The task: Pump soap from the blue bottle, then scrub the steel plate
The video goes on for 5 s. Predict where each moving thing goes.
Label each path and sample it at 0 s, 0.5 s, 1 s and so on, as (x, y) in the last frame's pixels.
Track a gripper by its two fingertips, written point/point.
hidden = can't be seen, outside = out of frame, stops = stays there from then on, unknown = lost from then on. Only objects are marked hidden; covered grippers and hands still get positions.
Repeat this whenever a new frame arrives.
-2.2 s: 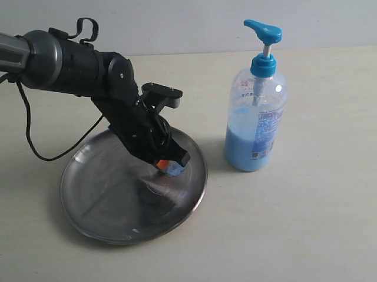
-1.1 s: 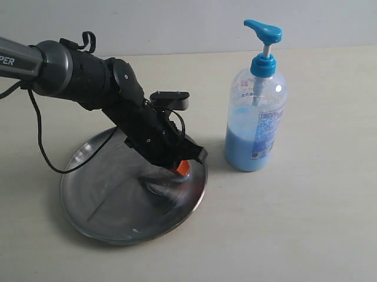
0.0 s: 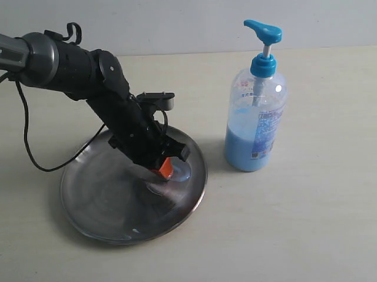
robot's left gripper: (170, 176)/(170, 176) (188, 175)/(188, 175) (168, 163)/(169, 163) (182, 173)/(183, 173) (167, 162)/(167, 163) (172, 183)/(172, 183) (178, 160)/(178, 160) (167, 173)/(167, 173) (185, 175)/(186, 176) (175, 164)/(175, 164) (172, 145)/(173, 145)

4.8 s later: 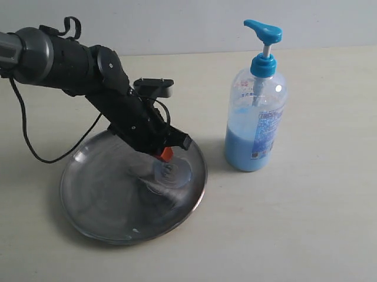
robot's left gripper: (171, 158)/(172, 158) (173, 116)/(174, 116) (165, 80)/(165, 80) (126, 22)/(126, 22) outside outside outside outside outside outside outside

